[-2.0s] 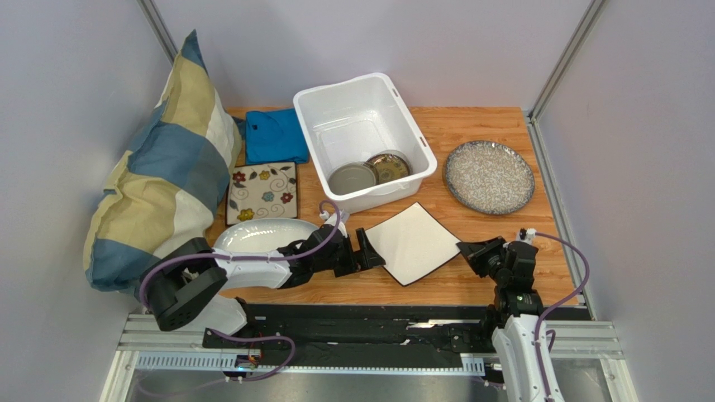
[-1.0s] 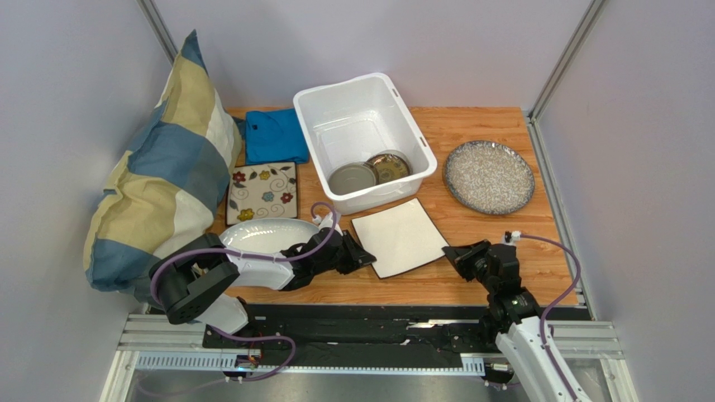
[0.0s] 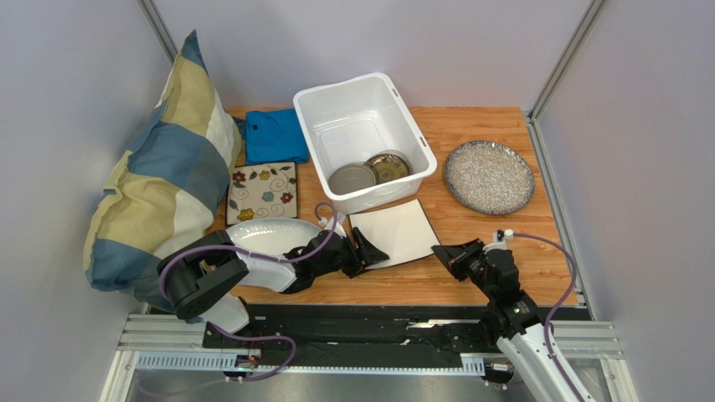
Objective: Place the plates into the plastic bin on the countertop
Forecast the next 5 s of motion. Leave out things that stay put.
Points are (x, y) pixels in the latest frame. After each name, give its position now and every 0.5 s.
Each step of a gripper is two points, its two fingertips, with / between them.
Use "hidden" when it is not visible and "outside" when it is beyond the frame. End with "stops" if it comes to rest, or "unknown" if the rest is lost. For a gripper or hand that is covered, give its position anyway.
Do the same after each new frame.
white square plate: (394, 234) (390, 242) (389, 242) (390, 241) (381, 256) (379, 254) (376, 257) (378, 251) (383, 241) (390, 235) (397, 194)
robot's left gripper: (376, 265)/(389, 256) (369, 266)/(378, 260) (370, 259)/(371, 258) (370, 258)/(370, 258) (362, 271)/(362, 270) (356, 270)/(356, 270) (352, 274)/(352, 274) (354, 270)/(354, 270) (358, 260)/(359, 259) (350, 258)/(365, 251) (310, 229)/(328, 223)
robot's right gripper: (432, 249)/(432, 249) (425, 265)/(425, 266) (422, 275)/(422, 275) (417, 268)/(423, 279) (420, 261)/(430, 274) (408, 264)/(418, 275) (392, 265)/(401, 274) (390, 261)/(396, 268) (399, 248)/(400, 249) (408, 243)/(409, 244) (424, 203)/(425, 204)

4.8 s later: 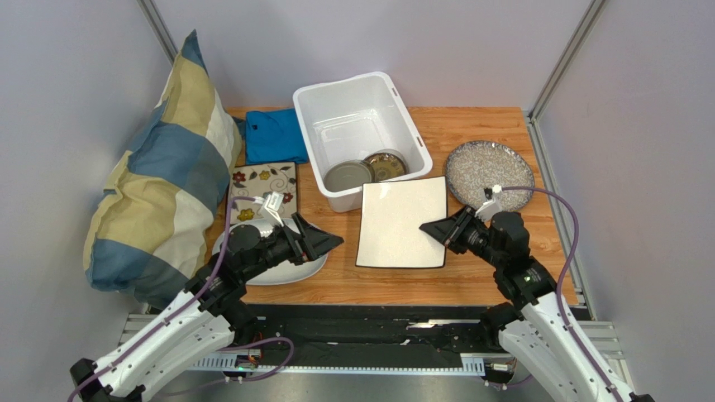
white square plate: (402, 223) (391, 158) (371, 141) (361, 144) (362, 154) (357, 153) (350, 150) stops
robot's left gripper: (327, 242)/(342, 238) (292, 203)/(313, 197) (271, 193)/(299, 191) (259, 193)/(290, 192) (252, 196)/(284, 194) (252, 197)/(284, 196) stops
robot's right gripper: (421, 226)/(422, 227) (410, 160)/(411, 161) (381, 128)/(382, 129) (376, 143)/(378, 144) (374, 149)/(377, 150) (371, 157)/(393, 164) (382, 139)/(408, 145) (381, 147)/(407, 149) (328, 242)/(351, 240) (313, 245)/(332, 251) (308, 248)/(325, 256)

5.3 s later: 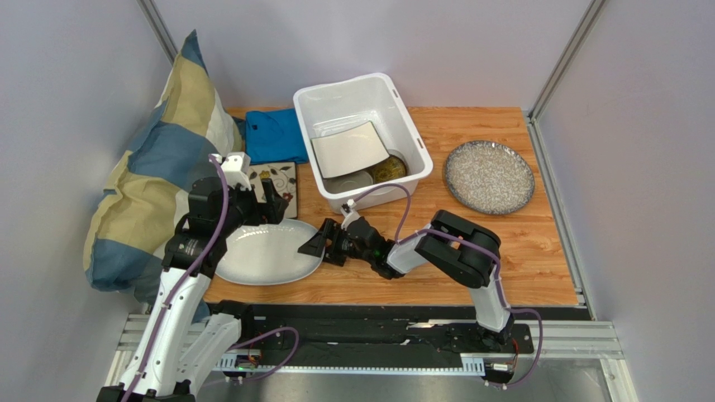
white oval plate: (267, 251) (268, 253) (282, 254) (317, 263) (357, 265) (376, 267) (377, 245) (384, 208) (385, 150) (374, 127) (362, 126)
robot's right gripper: (300, 248)/(313, 257) (309, 254)/(309, 254) (325, 256)/(325, 257) (359, 268)/(359, 268) (406, 268)/(406, 269) (421, 268)/(422, 268) (430, 241)/(430, 241) (441, 207)/(442, 208) (433, 159)/(433, 159) (410, 141)/(410, 141) (395, 140)/(395, 140)

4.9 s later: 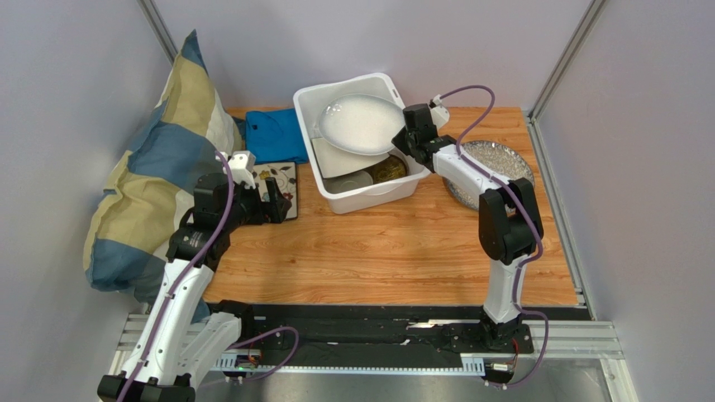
white oval plate: (363, 125) (354, 131) stops
robot's right gripper: (396, 138)/(396, 138) (386, 145)/(386, 146) (377, 129)/(383, 138) (373, 132)/(381, 144) (373, 131)/(383, 145) (389, 136)/(402, 151) (480, 159)/(487, 177) (517, 206)/(517, 226) (507, 215)/(507, 234) (508, 198)/(507, 215) (505, 191)/(505, 202)

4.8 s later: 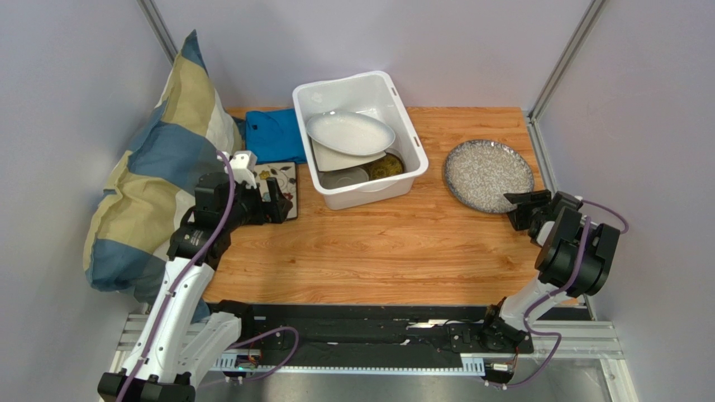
speckled round plate: (489, 176) (485, 171) (483, 173) (483, 180) (487, 178) (493, 156) (473, 142) (433, 139) (399, 143) (378, 143) (364, 146)
robot's right gripper: (507, 192)/(506, 207) (503, 196)/(503, 197) (505, 194)/(505, 194) (506, 202)/(506, 202) (510, 199)/(510, 200) (524, 177)/(524, 177) (506, 165)/(506, 165) (469, 154)/(469, 154) (433, 153)/(433, 153) (412, 149)/(412, 149) (393, 153)/(394, 153)

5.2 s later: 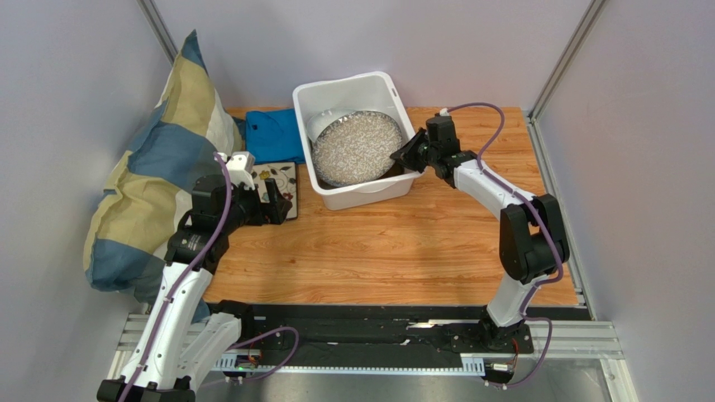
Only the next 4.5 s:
robot's left gripper: (260, 202)/(290, 203) (260, 202)/(290, 203) (260, 202)/(290, 203) (260, 201)/(290, 202) (248, 205)/(279, 200) (249, 239)/(266, 214) (255, 251)/(264, 222) (261, 235)/(266, 206) (265, 220)/(267, 208) (267, 214)/(267, 214)
robot's right gripper: (391, 155)/(391, 155) (391, 160)/(391, 160) (389, 152)/(397, 159) (397, 140)/(410, 150) (414, 144)/(429, 153) (442, 156)/(455, 166) (437, 165)/(450, 174) (440, 165)/(452, 175) stops

